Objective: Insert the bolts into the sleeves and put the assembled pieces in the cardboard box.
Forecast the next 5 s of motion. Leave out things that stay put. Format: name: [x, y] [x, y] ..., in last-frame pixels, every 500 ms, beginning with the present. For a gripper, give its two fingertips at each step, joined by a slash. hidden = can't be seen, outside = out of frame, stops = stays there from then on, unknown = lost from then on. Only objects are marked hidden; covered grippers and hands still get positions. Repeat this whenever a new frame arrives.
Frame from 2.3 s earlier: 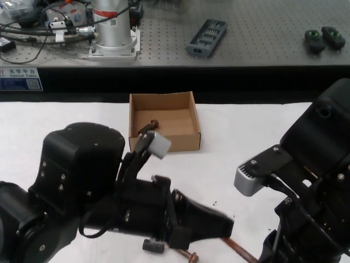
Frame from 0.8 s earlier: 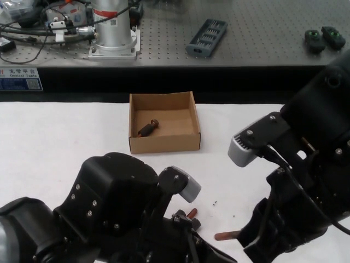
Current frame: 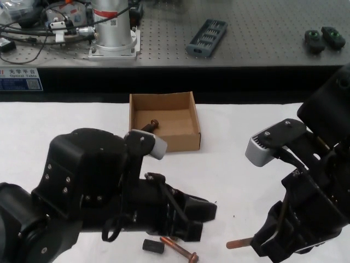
copper bolt: [252, 241] [242, 248] [236, 252] [232, 253] [240, 245] [251, 234] [252, 238] [247, 250] [246, 246] [244, 237] [241, 233]
robot's left gripper: [206, 209]/[212, 212] [222, 227]/[228, 231] [214, 250]/[220, 255] outside outside outside [178, 259]/outside [173, 251]/[178, 256] [161, 248]/outside [161, 229]/[165, 249] [152, 244]/outside
robot's right gripper: [260, 242]/[267, 236] [252, 248]/[259, 242] [246, 246]/[252, 240] [229, 230]/[235, 225] [229, 218]/[234, 214] [247, 195]/[252, 192] [244, 232]/[250, 230] [241, 237]/[248, 235] [238, 237]/[244, 235] [238, 216]/[244, 214] [236, 214]/[243, 212]

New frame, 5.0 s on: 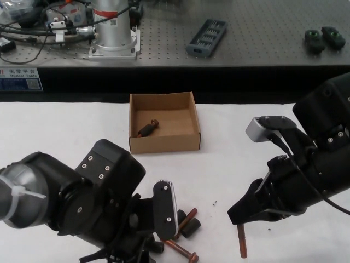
copper bolt: [241, 233] [240, 235] [240, 235] [250, 250] [253, 253] [242, 246] [240, 244] [240, 244] [241, 232] [230, 197] [210, 160]
black sleeve: [153, 246] [154, 245] [156, 253] [167, 227] [164, 172] [154, 128] [151, 119] [146, 110] [134, 122] [135, 176] [156, 213]
robot's left gripper: [152, 244]/outside [155, 243]/outside [157, 251]/[158, 262] [161, 237]/[168, 242] [155, 186]/[164, 186] [145, 134]/[154, 132] [141, 125]/[151, 124] [139, 122]/[149, 120] [125, 119]/[134, 118] [119, 186]/[128, 188] [154, 220]/[161, 220]
robot's right gripper: [236, 214]/[243, 212] [235, 215]/[241, 213] [235, 215]/[241, 213] [240, 222]/[246, 220] [256, 240]/[266, 238] [258, 259]/[270, 258] [235, 243]/[248, 241] [238, 255]/[251, 251] [244, 247]/[247, 246] [225, 150]/[228, 150] [205, 168]/[208, 169]

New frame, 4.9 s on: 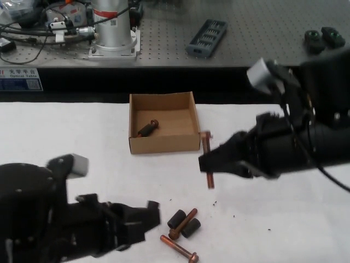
copper bolt: [208, 159] [223, 167] [229, 172] [226, 175] [223, 178] [219, 182] [215, 187] [214, 189] [217, 188] [218, 186] [217, 182]
black sleeve: [153, 212] [180, 217] [198, 220] [204, 220] [210, 220] [210, 222] [210, 224] [210, 225] [210, 225] [211, 222] [211, 213]
robot's left gripper: [145, 216]/[152, 216] [190, 237]/[197, 241] [191, 206]/[199, 210] [203, 220]/[209, 225] [206, 226]/[212, 231] [207, 225]/[213, 230] [207, 227]/[212, 231] [207, 233]/[213, 237] [207, 231]/[212, 235] [206, 225]/[211, 228] [206, 217]/[212, 219]
robot's right gripper: [206, 164]/[208, 164] [227, 169]/[228, 170] [225, 167]/[226, 168] [221, 179]/[222, 180] [221, 179]/[222, 180] [208, 193]/[208, 194] [208, 194]/[208, 195] [214, 190]/[215, 191] [215, 190]/[216, 191] [216, 189]/[217, 190] [216, 187]/[216, 188]

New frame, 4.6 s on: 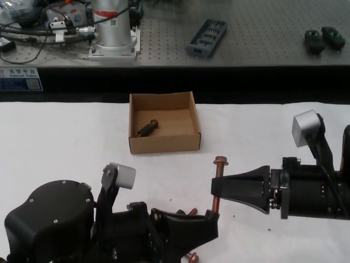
copper bolt: [218, 185] [217, 181] [213, 190] [213, 191] [213, 190] [212, 168] [207, 150] [199, 159] [190, 178] [165, 142] [156, 122]
black sleeve: [211, 221] [211, 212] [208, 212] [209, 215] [209, 214] [206, 189] [210, 169] [199, 157] [189, 171] [166, 136] [158, 116]
robot's left gripper: [206, 222]/[212, 225] [205, 213]/[211, 215] [203, 216]/[209, 217] [204, 218]/[209, 218] [203, 218]/[209, 220] [198, 187]/[205, 188] [213, 175]/[219, 175] [204, 160]/[211, 161] [188, 178]/[194, 181] [182, 139]/[189, 142] [159, 115]/[165, 117]
robot's right gripper: [216, 188]/[217, 189] [216, 187]/[216, 188] [209, 198]/[210, 199] [209, 200]/[210, 201] [206, 203]/[209, 204] [207, 172]/[211, 177] [205, 186]/[206, 191] [209, 205]/[209, 208] [228, 220]/[231, 225] [253, 248]/[258, 248] [254, 222]/[258, 221]

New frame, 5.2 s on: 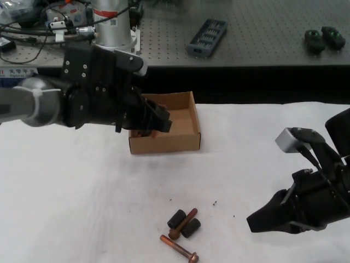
copper bolt: [157, 121] [163, 107] [153, 129] hidden hidden hidden hidden hidden hidden hidden hidden
black sleeve: [160, 116] [165, 103] [153, 129] hidden hidden hidden hidden hidden hidden hidden hidden
robot's left gripper: [162, 116]/[168, 119] [167, 103]/[173, 106] [157, 104]/[165, 109] [148, 92]/[160, 100] [162, 169]/[176, 178] [172, 205]/[179, 221] [174, 191]/[181, 204] [168, 205]/[178, 216] [172, 205]/[182, 215] [170, 214]/[181, 224] [170, 215]/[178, 224]
robot's right gripper: [254, 224]/[259, 222] [254, 226]/[259, 225] [254, 226]/[259, 225] [254, 230]/[259, 229] [255, 178]/[260, 176] [266, 170]/[272, 169] [269, 178]/[274, 176] [270, 179]/[275, 178] [271, 183]/[276, 181] [271, 184]/[277, 183] [272, 186]/[277, 184]

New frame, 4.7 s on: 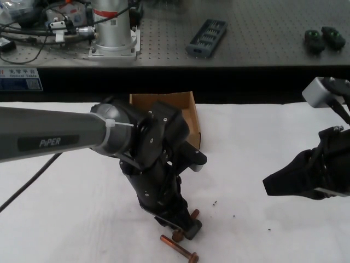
black sleeve: [177, 220] hidden hidden hidden [174, 225] [173, 223] [172, 199] [159, 105] [122, 103] [84, 102] [61, 101]
robot's left gripper: [170, 214]/[179, 223] [167, 220]/[174, 230] [166, 219]/[176, 232] [174, 215]/[183, 227] [169, 218]/[178, 229] [171, 218]/[177, 225] [171, 205]/[178, 211] [144, 100]/[153, 100] [80, 86]/[90, 86] [56, 113]/[67, 113] [56, 111]/[66, 111]
robot's right gripper: [271, 185]/[277, 183] [272, 186]/[278, 185] [272, 186]/[278, 185] [272, 185]/[277, 184] [271, 184]/[277, 183] [271, 185]/[276, 184] [273, 199]/[278, 198] [257, 210]/[263, 212] [177, 230]/[186, 237] [168, 261]/outside [154, 227]/[161, 231]

